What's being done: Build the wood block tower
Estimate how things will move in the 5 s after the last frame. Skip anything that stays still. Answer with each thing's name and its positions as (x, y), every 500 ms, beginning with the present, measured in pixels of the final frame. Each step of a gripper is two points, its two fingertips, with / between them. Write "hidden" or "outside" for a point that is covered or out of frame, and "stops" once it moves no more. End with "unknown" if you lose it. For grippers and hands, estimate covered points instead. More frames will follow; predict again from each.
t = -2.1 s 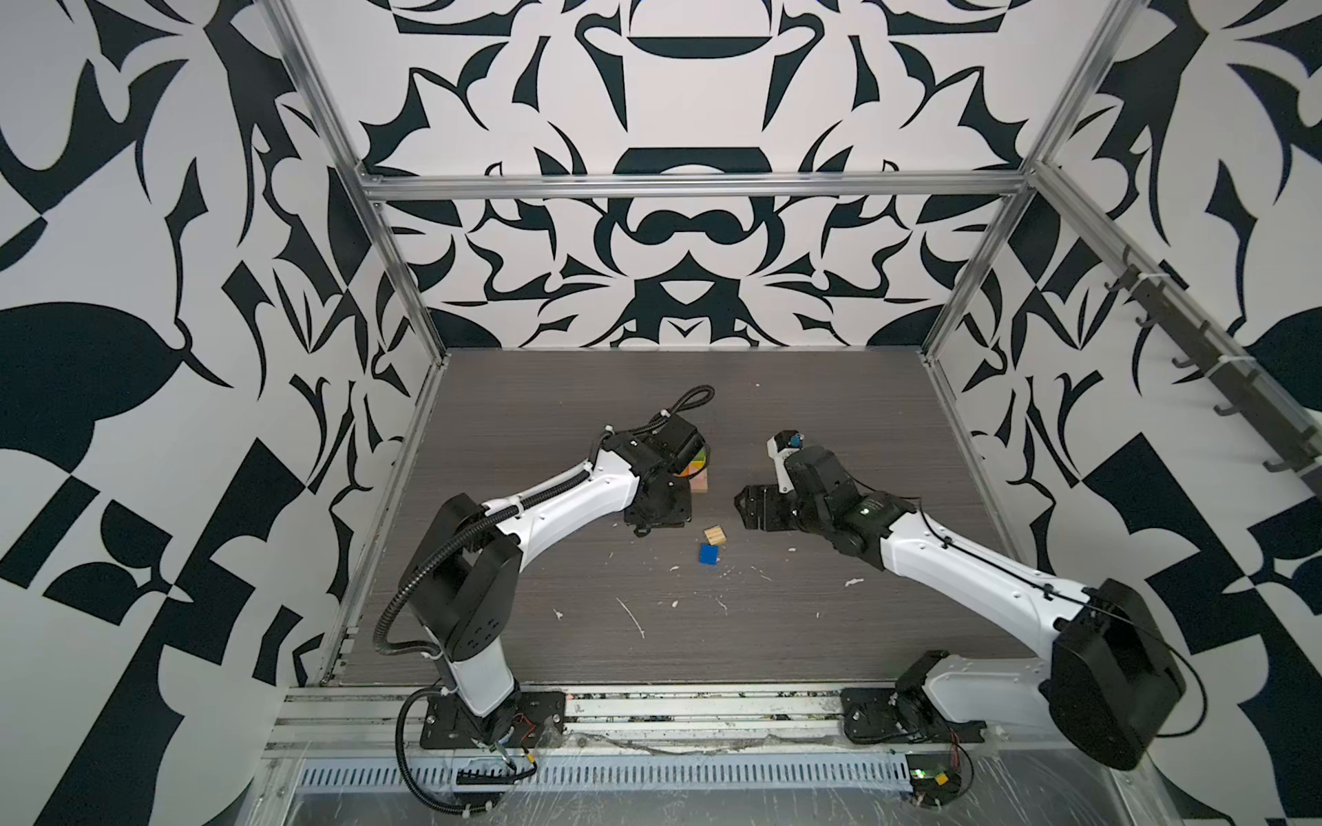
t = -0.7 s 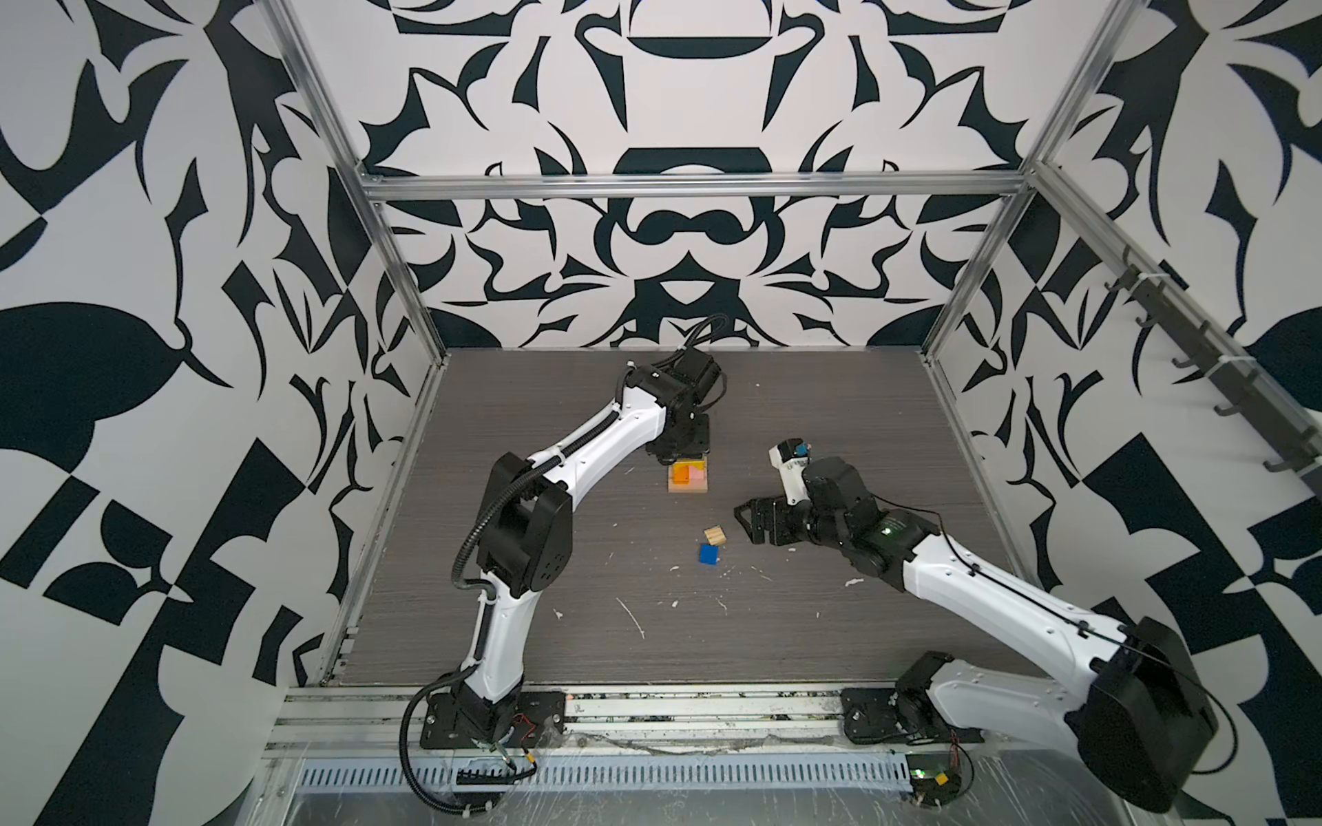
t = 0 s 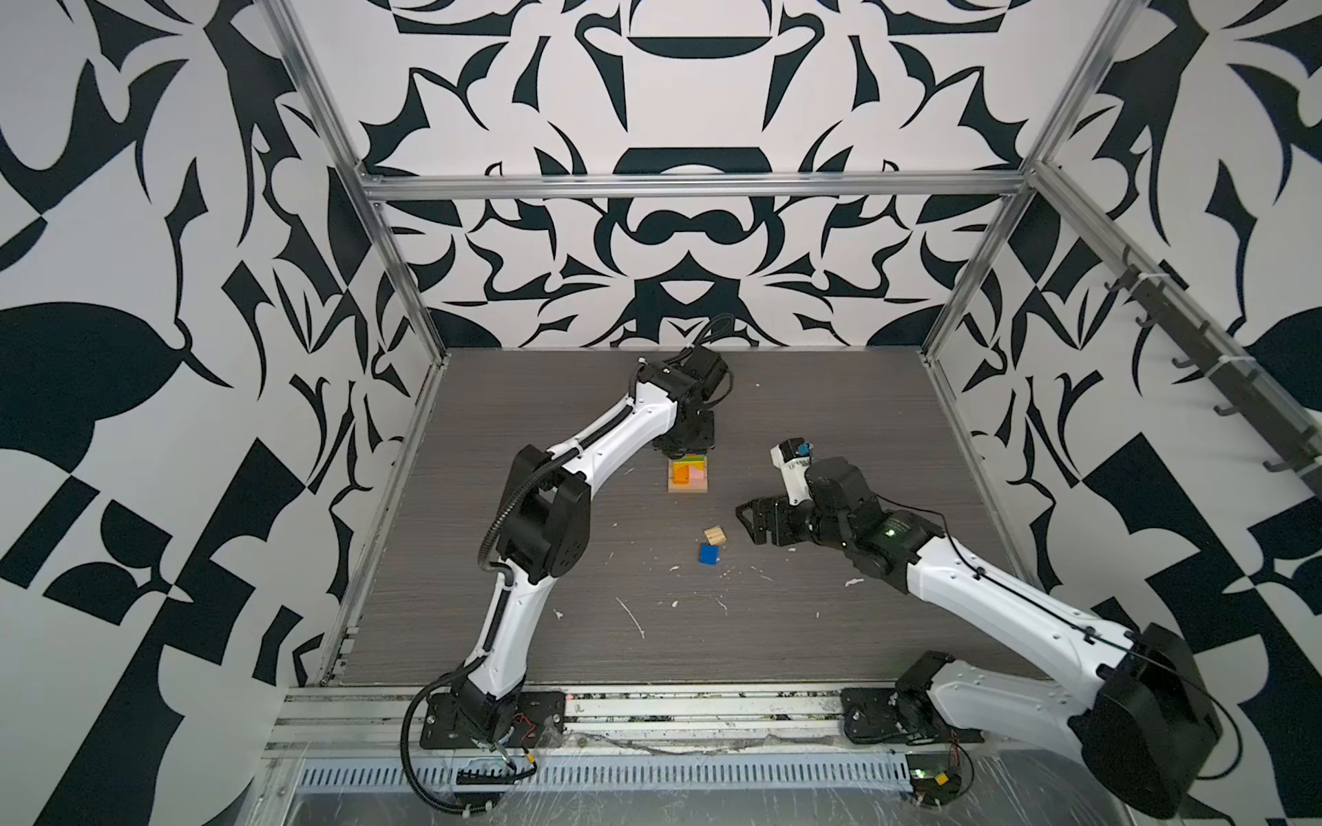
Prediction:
robot's left gripper: (679, 447)/(696, 447) (678, 448)/(694, 448) (678, 449)/(694, 449) (678, 449)/(694, 449) (678, 450)/(695, 449) (677, 449)/(695, 449) (675, 449)/(696, 448) (670, 445)/(705, 444) (670, 439)/(711, 439) (664, 474)/(704, 479) (662, 526)/(701, 535)

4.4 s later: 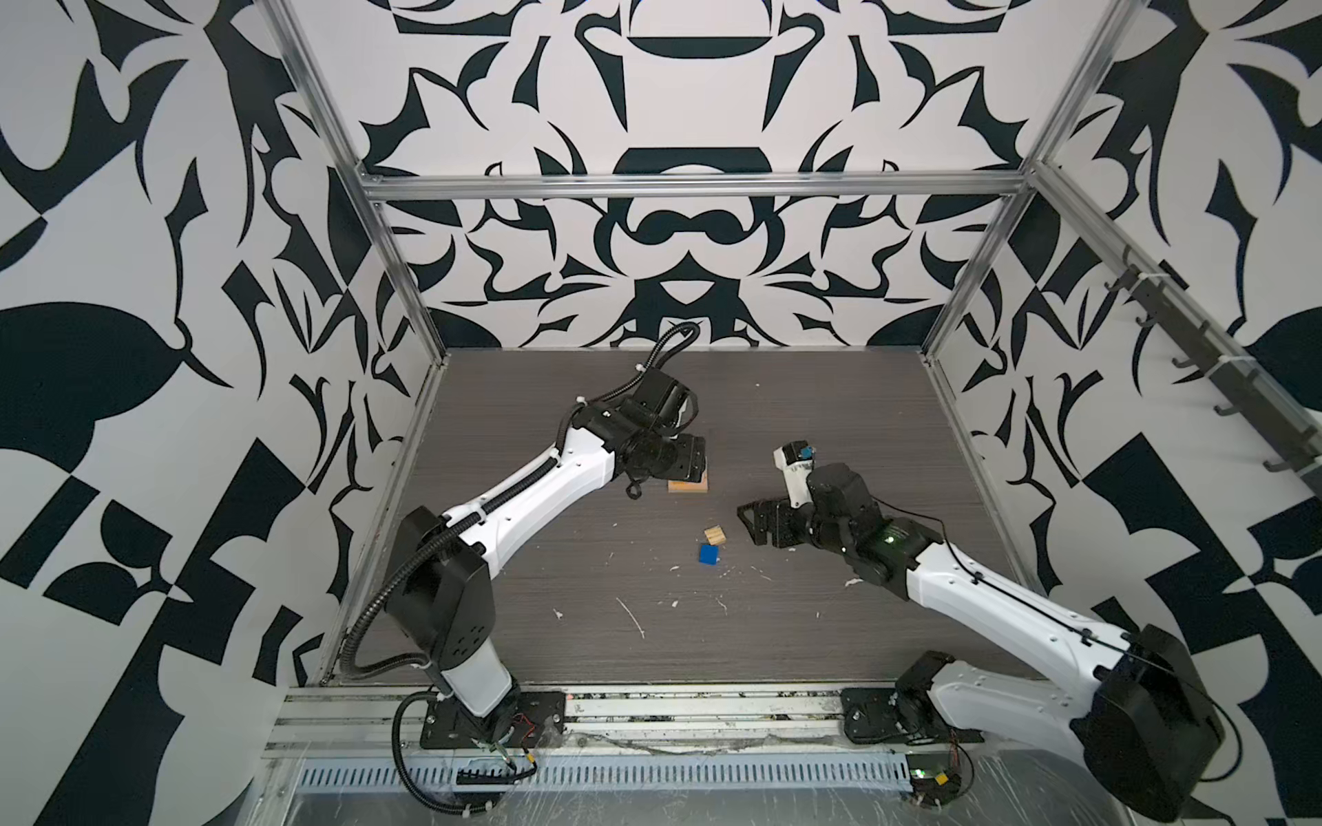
robot's left gripper: (664, 463)/(705, 467) (662, 520)/(701, 529) (675, 543)/(711, 552) (686, 548)/(716, 557) (695, 546)/(722, 554) (693, 549)/(715, 557) (695, 549)/(711, 555) (686, 545)/(702, 549) (670, 522)/(688, 524) (655, 482)/(672, 482) (666, 457)/(683, 457)

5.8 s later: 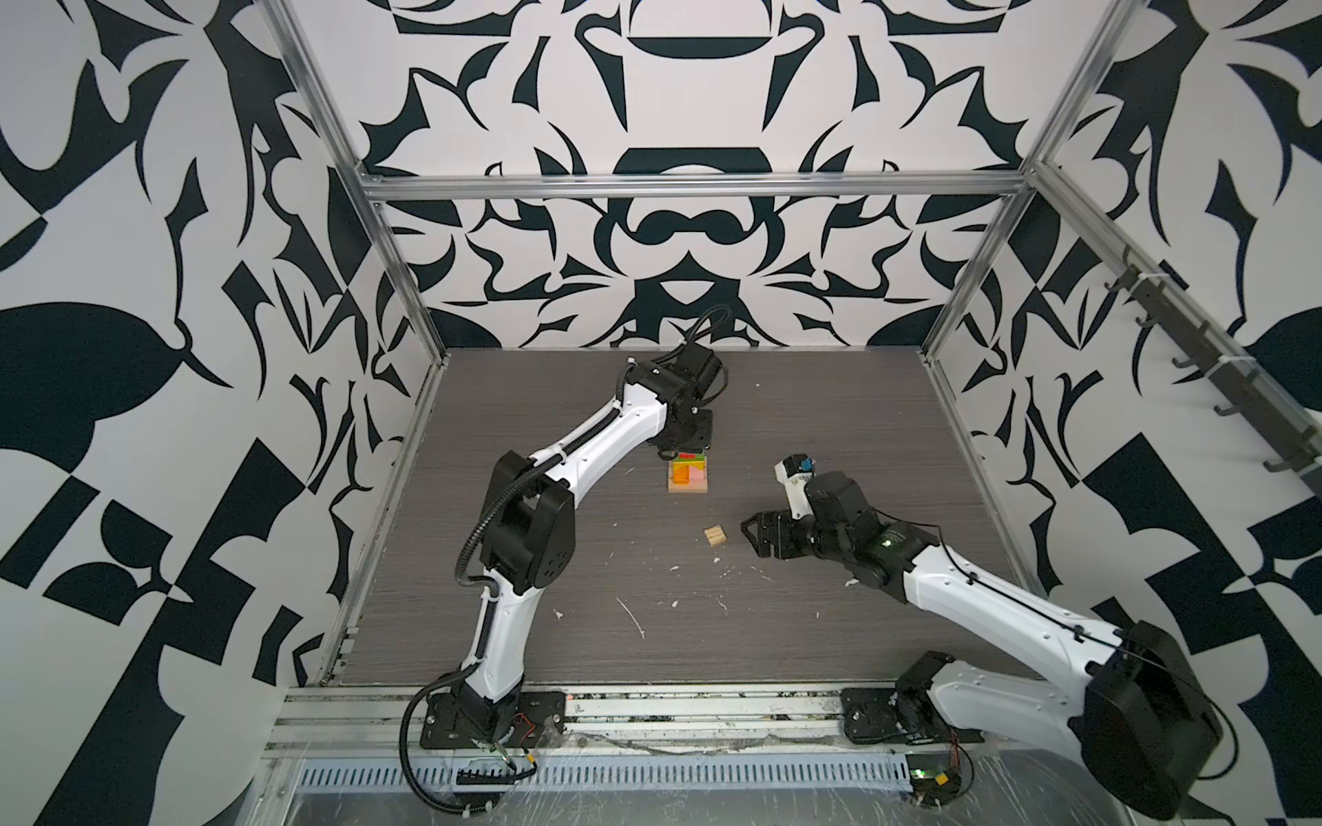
robot's left gripper: (679, 442)/(695, 444) (679, 438)/(695, 439) (678, 440)/(694, 441) (678, 441)/(694, 441) (678, 443)/(694, 444) (676, 444)/(696, 444) (674, 442)/(702, 443) (666, 438)/(710, 438) (651, 437)/(704, 436) (608, 459)/(662, 454) (596, 472)/(650, 465)
robot's right gripper: (742, 527)/(780, 523) (742, 528)/(780, 523) (742, 528)/(781, 523) (743, 528)/(781, 523) (743, 528)/(782, 523) (743, 528)/(782, 523) (743, 528)/(782, 523) (742, 535)/(780, 529) (718, 537)/(754, 524) (705, 536)/(736, 523) (701, 537)/(724, 527)

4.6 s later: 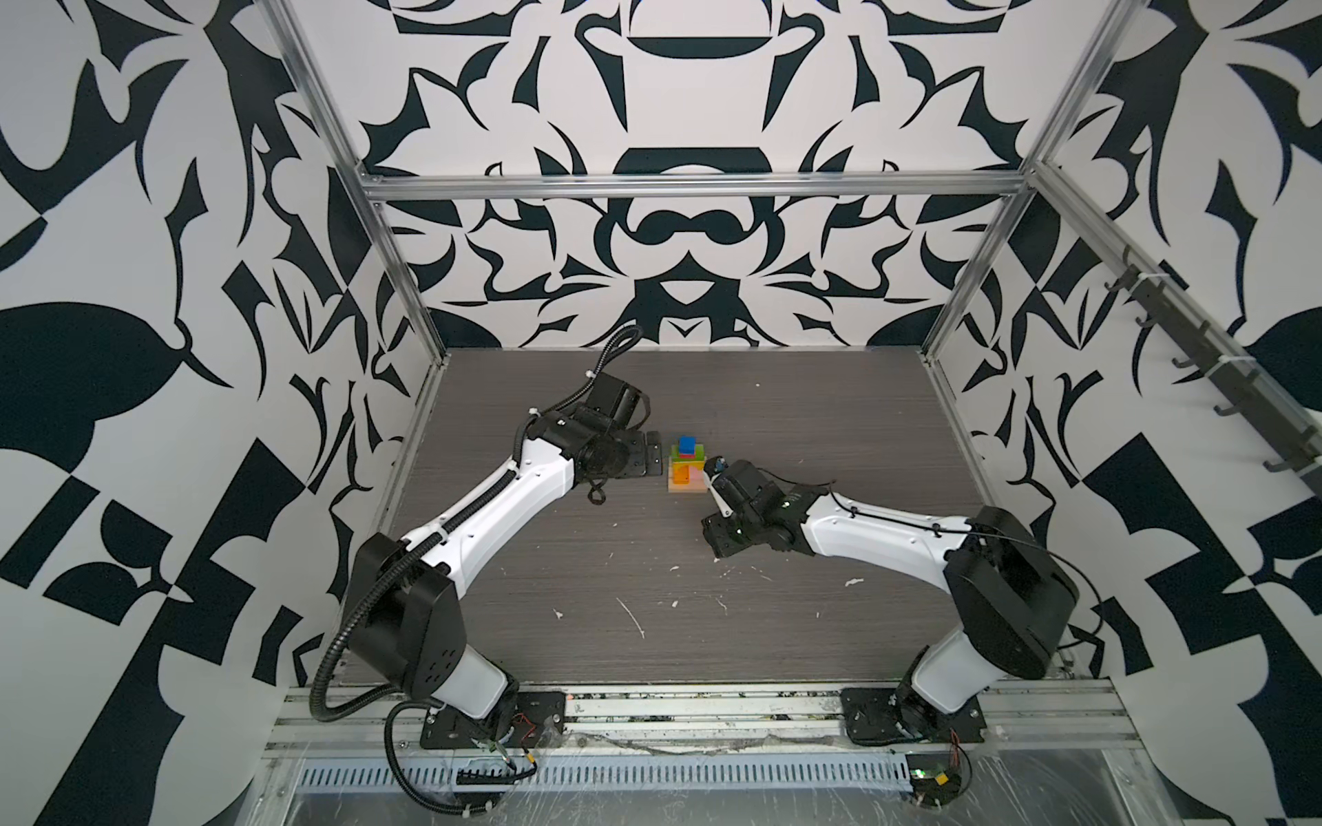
robot's left gripper: (603, 463)/(657, 458) (596, 474)/(650, 467) (593, 476)/(647, 469) (591, 480)/(645, 472) (584, 486)/(637, 477) (579, 488)/(633, 478) (573, 492)/(626, 482) stops
robot's right gripper: (705, 536)/(732, 524) (702, 538)/(724, 528) (704, 539)/(722, 531) (711, 535)/(724, 529) (708, 506)/(722, 502) (698, 466)/(713, 464) (684, 451)/(699, 449) (680, 442)/(695, 441) stops

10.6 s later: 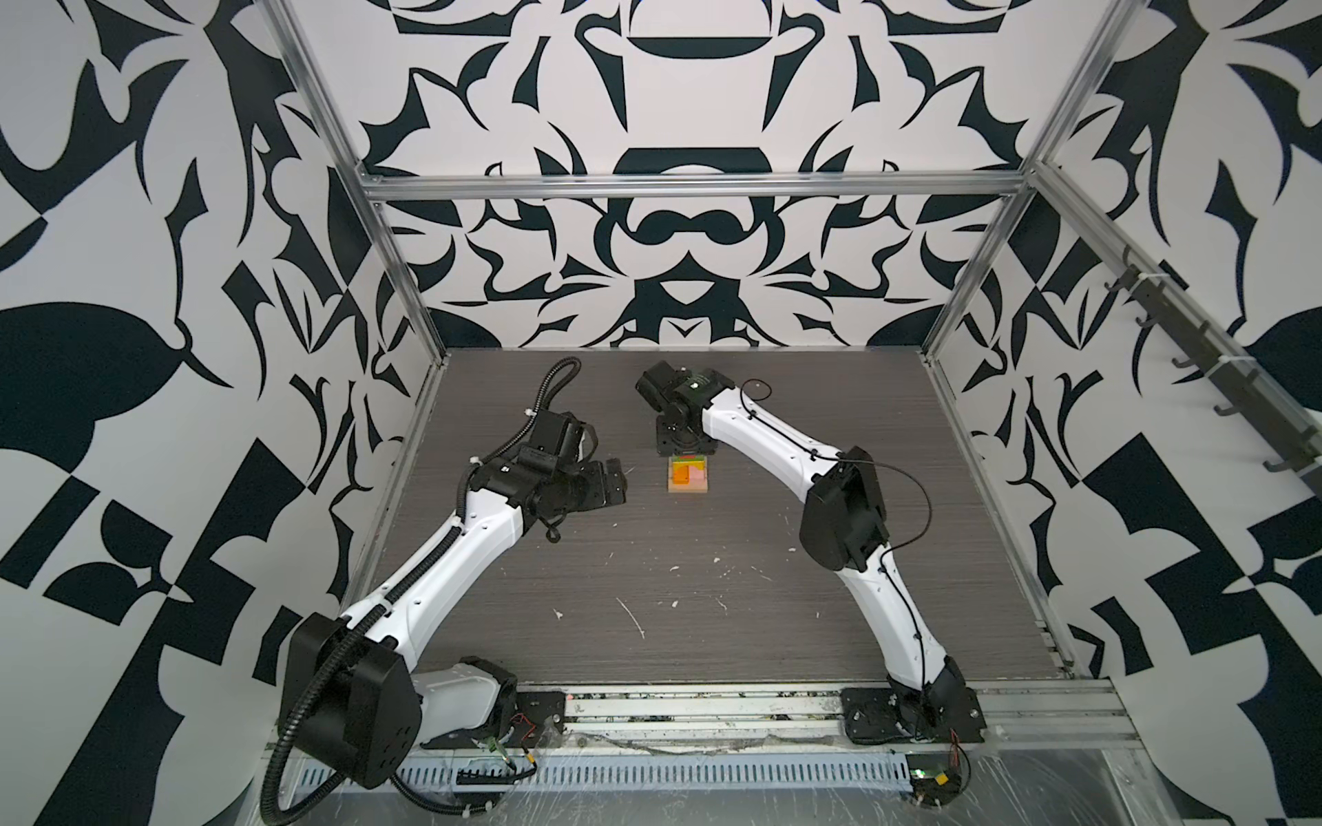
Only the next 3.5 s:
robot's left gripper: (572, 496)/(625, 484) (572, 496)/(624, 484) (558, 474)/(611, 463) (529, 463)/(581, 457) (471, 484)/(524, 472) (471, 495)/(522, 482) (462, 480)/(513, 464) (462, 481)/(513, 464)
robot's right gripper: (670, 446)/(697, 445) (660, 429)/(701, 426) (679, 424)/(732, 416) (777, 459)/(833, 454) (819, 484)/(874, 480) (835, 481)/(890, 481) (857, 472)/(909, 479) (849, 472)/(903, 479)

